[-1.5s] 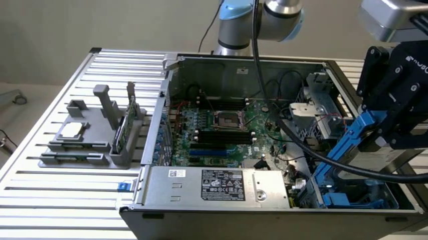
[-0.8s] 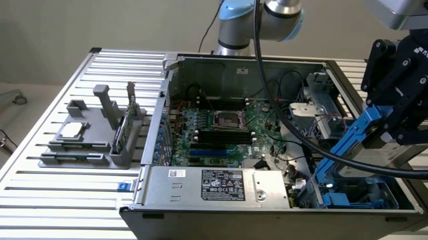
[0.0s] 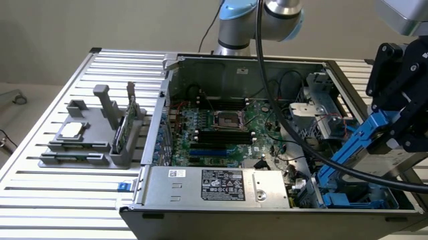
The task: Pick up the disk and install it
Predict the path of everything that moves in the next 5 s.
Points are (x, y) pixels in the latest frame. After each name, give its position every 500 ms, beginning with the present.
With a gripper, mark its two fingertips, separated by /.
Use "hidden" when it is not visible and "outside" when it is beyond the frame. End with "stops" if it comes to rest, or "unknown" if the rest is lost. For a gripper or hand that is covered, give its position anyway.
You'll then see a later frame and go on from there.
hard disk in blue caddy: (372, 154) (371, 156) (370, 158) (369, 160) (367, 162) (365, 165) (363, 167) (361, 170) (358, 173) (356, 176) (353, 179)
gripper: (359, 139)/(367, 155) (359, 142)/(367, 157) (358, 143)/(366, 159) (359, 144)/(367, 159) (359, 145)/(367, 161) (358, 148)/(365, 164) (357, 151)/(364, 166) (355, 153)/(362, 169) (355, 155)/(362, 171) (354, 154)/(363, 173) (354, 154)/(364, 175)

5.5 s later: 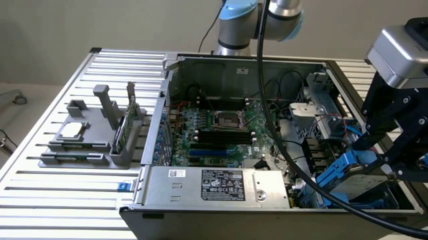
hard disk in blue caddy: (350, 182) (348, 184) (346, 189) stops
gripper: (354, 154)/(364, 176) (357, 151)/(367, 173) (362, 146)/(372, 169) (363, 146)/(374, 168) (366, 155)/(368, 161) (367, 160)/(367, 161) (366, 164)/(366, 164) (365, 167)/(365, 167) (364, 170)/(364, 170) (363, 173)/(363, 173) (360, 174)/(360, 175)

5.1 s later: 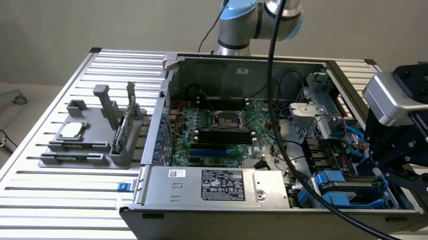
gripper: (359, 174)/(359, 175) (355, 175)/(356, 175) (352, 175)/(352, 175) (349, 175)/(349, 175) (348, 176)/(348, 176) (349, 178)/(349, 178) (348, 179)/(348, 179) (347, 180)/(347, 180) (346, 181)/(346, 181) (349, 178)/(349, 179) (355, 173)/(355, 173)

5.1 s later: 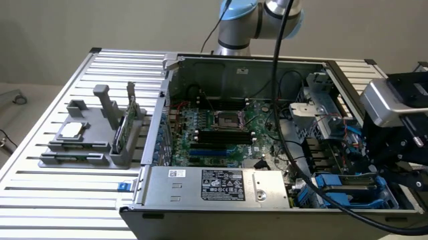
gripper: (356, 171)/(356, 172) (363, 165)/(363, 166) (363, 165)/(363, 165) (363, 165)/(363, 165) (363, 165)/(363, 165) (363, 164)/(364, 166) (360, 158)/(367, 172) (361, 157)/(368, 174) (363, 157)/(368, 174) (365, 158)/(368, 174) (367, 158)/(369, 174)

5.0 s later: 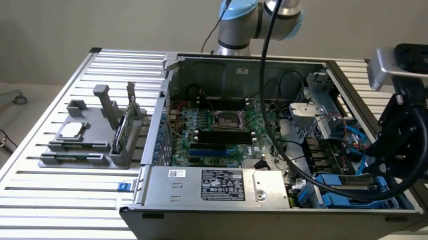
gripper: (367, 158)/(369, 174) (369, 159)/(369, 175) (371, 160)/(370, 175) (373, 161)/(370, 175) (376, 162)/(370, 176) (378, 163)/(371, 176) (380, 165)/(371, 176) (382, 166)/(371, 177) (383, 168)/(372, 177) (385, 170)/(372, 178) (387, 171)/(372, 178)

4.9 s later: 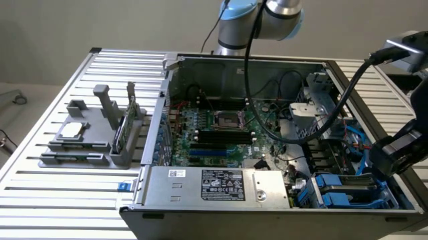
gripper: (387, 171)/(372, 178) (388, 173)/(372, 178) (389, 175)/(372, 179) (391, 177)/(372, 179) (390, 178)/(371, 180) (382, 179)/(363, 180) stops

